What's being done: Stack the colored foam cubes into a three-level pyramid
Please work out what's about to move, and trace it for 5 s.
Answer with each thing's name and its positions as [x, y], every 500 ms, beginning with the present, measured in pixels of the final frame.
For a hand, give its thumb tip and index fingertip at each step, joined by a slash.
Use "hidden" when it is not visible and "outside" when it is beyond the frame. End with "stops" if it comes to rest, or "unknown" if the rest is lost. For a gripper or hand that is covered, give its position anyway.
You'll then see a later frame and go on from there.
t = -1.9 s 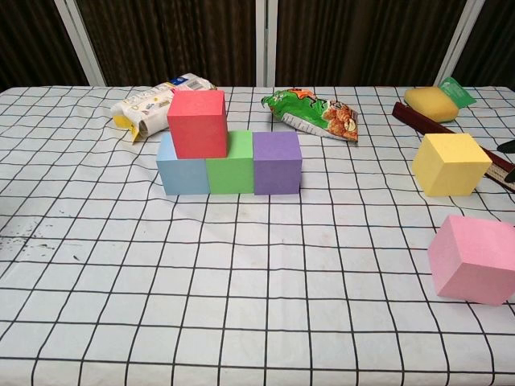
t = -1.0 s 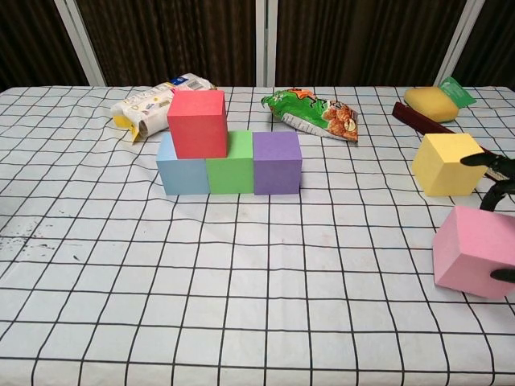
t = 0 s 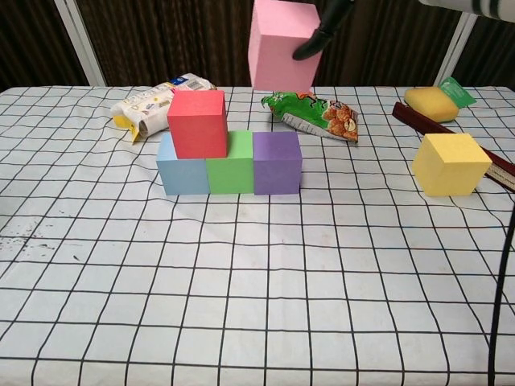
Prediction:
pink foam cube: [284, 45] [218, 51] [196, 68] [188, 72] stops
silver and black robot hand: [294, 56]/[302, 12] [223, 59]/[227, 18] [200, 76]/[198, 35] [195, 74]/[192, 32] [228, 69]/[217, 17] [306, 121]/[289, 70] [309, 166]/[289, 119] [292, 173]/[277, 132] [287, 171]/[278, 138] stops

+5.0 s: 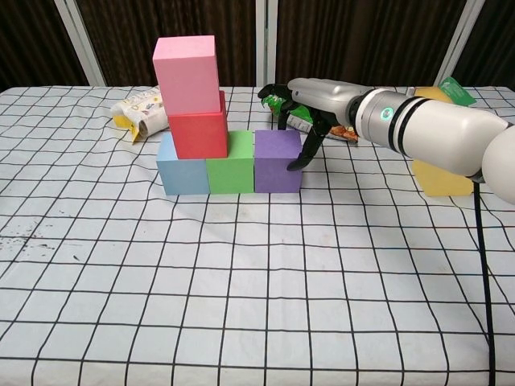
pink foam cube: [187, 75] [187, 75] [185, 75] [185, 74] [184, 74] [184, 74] [184, 74] [183, 61] [258, 57] [276, 98] [263, 115]
silver and black robot hand: [288, 169]/[282, 136] [286, 170]/[279, 137] [285, 170]/[277, 137] [283, 169]/[266, 119] [253, 122]/[246, 55] [211, 90]/[209, 23] [191, 88]/[187, 40] [187, 68]/[190, 28] [264, 64]/[264, 26] [283, 106]/[277, 67] [269, 124]/[264, 86]

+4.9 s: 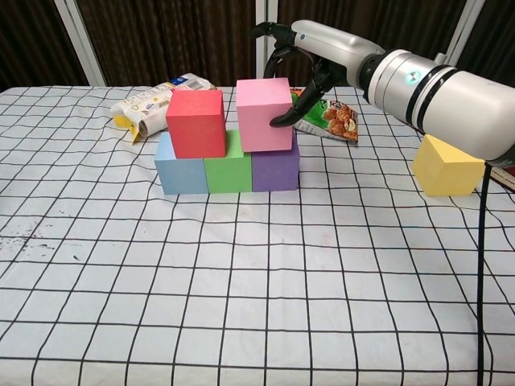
pink foam cube: [265, 115] [256, 117] [254, 119] [252, 120] stops
silver and black robot hand: [270, 124]/[266, 85] [262, 126]/[258, 88] [260, 128]/[256, 89] [258, 129]/[254, 90] [256, 129]/[253, 90] [255, 131]/[252, 91] [253, 130]/[251, 91] [252, 132]/[251, 92] [252, 131]/[250, 92] [252, 133]/[250, 93] [257, 133]/[246, 76]

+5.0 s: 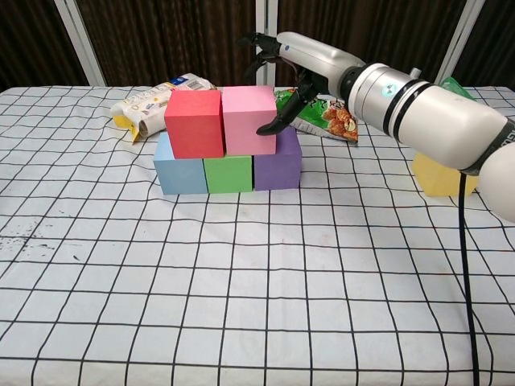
silver and black robot hand: [257, 133]/[246, 76] [264, 102]/[252, 35] [336, 117]/[328, 51] [313, 145]/[315, 92] [297, 142]/[296, 96] [293, 142]/[296, 96] [307, 69]/[299, 13] [280, 74]/[269, 10] [262, 118]/[242, 60] [254, 131]/[238, 82] [248, 123]/[242, 86]

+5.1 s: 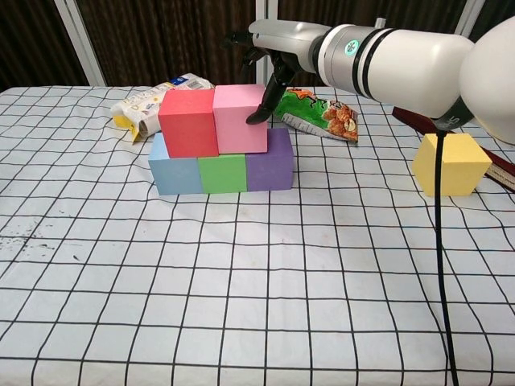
pink foam cube: [241, 119] [245, 109] [257, 110] [258, 113] [252, 118] [247, 120] [244, 121] stops
silver and black robot hand: [247, 121]/[243, 86] [251, 112]/[245, 77] [265, 115]/[256, 79] [266, 118]/[256, 82] [259, 123]/[250, 87] [255, 125]/[246, 90] [252, 126]/[244, 91] stops

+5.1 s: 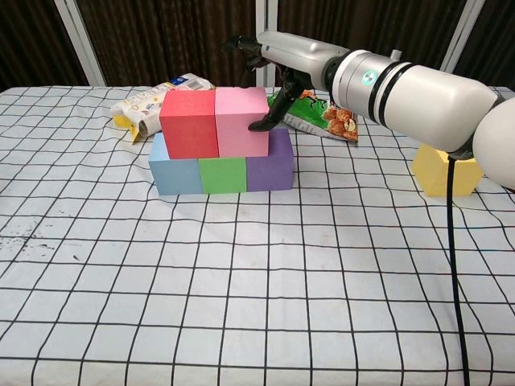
yellow foam cube: [451, 164] [451, 164] [451, 164] [451, 164] [451, 164] [450, 159] [412, 91] [309, 7] [232, 30] [221, 56] [218, 65]
silver and black robot hand: [249, 129]/[241, 92] [257, 126]/[241, 69] [309, 95]/[293, 35] [450, 116]/[430, 61] [487, 166]/[459, 116] [468, 169]/[444, 123] [459, 162]/[447, 123] outside [240, 26]/[234, 4] [226, 58]/[215, 17] [223, 67]/[212, 29]

